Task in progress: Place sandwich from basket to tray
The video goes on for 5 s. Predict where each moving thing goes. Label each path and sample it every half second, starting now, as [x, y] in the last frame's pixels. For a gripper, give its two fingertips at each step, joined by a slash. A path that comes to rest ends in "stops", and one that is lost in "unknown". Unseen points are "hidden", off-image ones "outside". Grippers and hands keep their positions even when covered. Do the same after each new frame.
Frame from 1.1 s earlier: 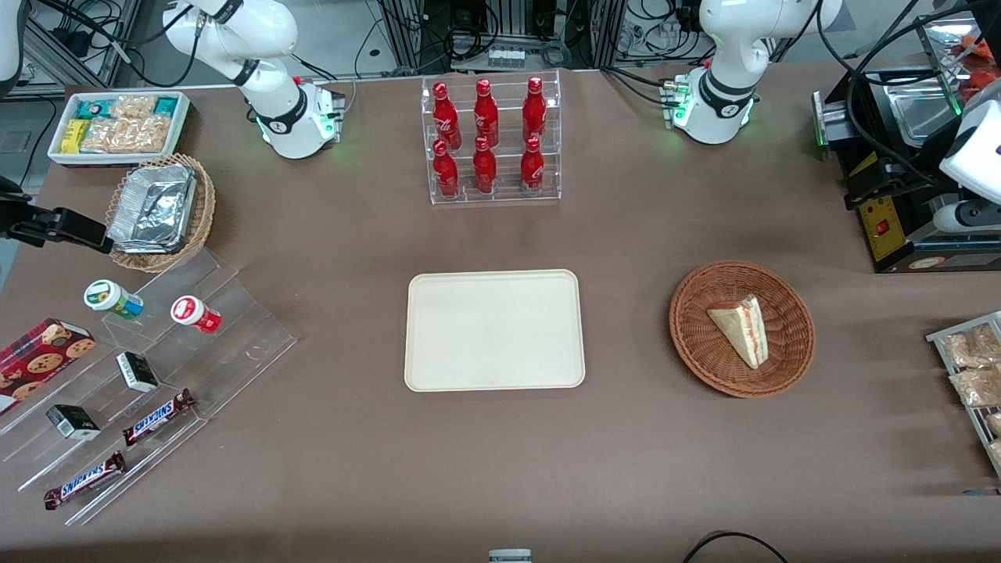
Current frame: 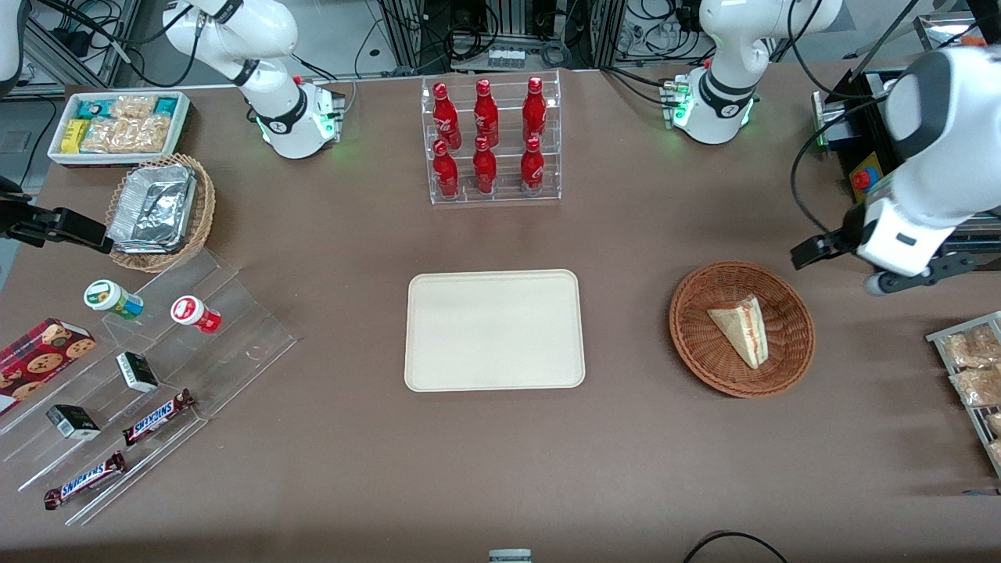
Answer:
triangular sandwich: [743, 330] [743, 330] [743, 331] [744, 332] [746, 334] [724, 333] [663, 328] [601, 327] [549, 332] [539, 331] [535, 327]
gripper: [796, 265]/[847, 250] [761, 293]/[801, 272] [742, 310]/[779, 290] [729, 322]/[764, 304] [735, 320]/[748, 313] [745, 318]/[753, 316] [675, 306]/[684, 305] [598, 295]/[607, 295] [544, 305]/[552, 305] [537, 309]/[544, 310] [529, 309]/[544, 310]

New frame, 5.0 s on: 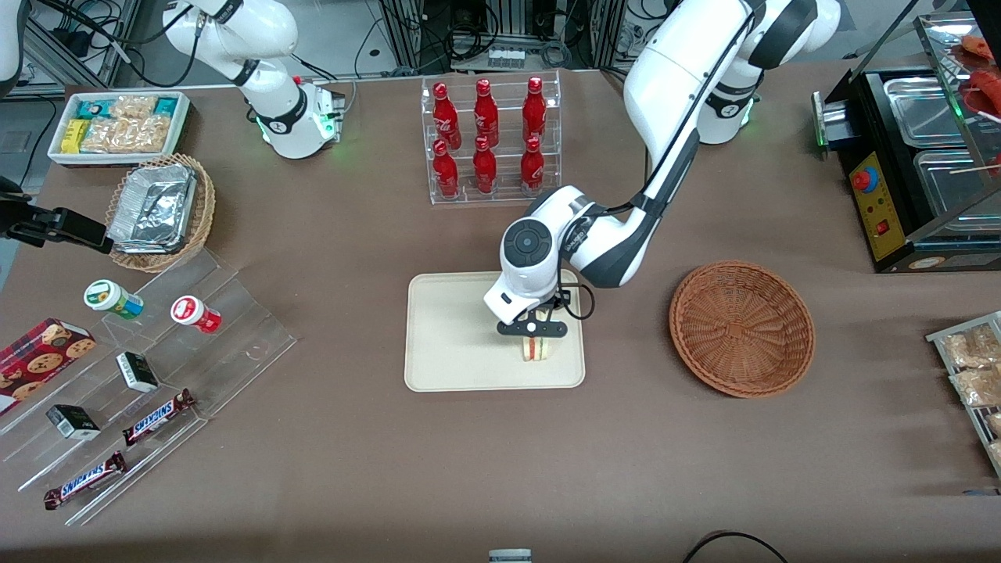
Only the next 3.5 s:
gripper: [530, 309]/[543, 310] [516, 309]/[556, 309] [513, 312]/[557, 310] [552, 322]/[599, 315] [628, 329]/[679, 320] [706, 309]/[758, 302] [775, 249]/[831, 244] [828, 214]/[892, 207]

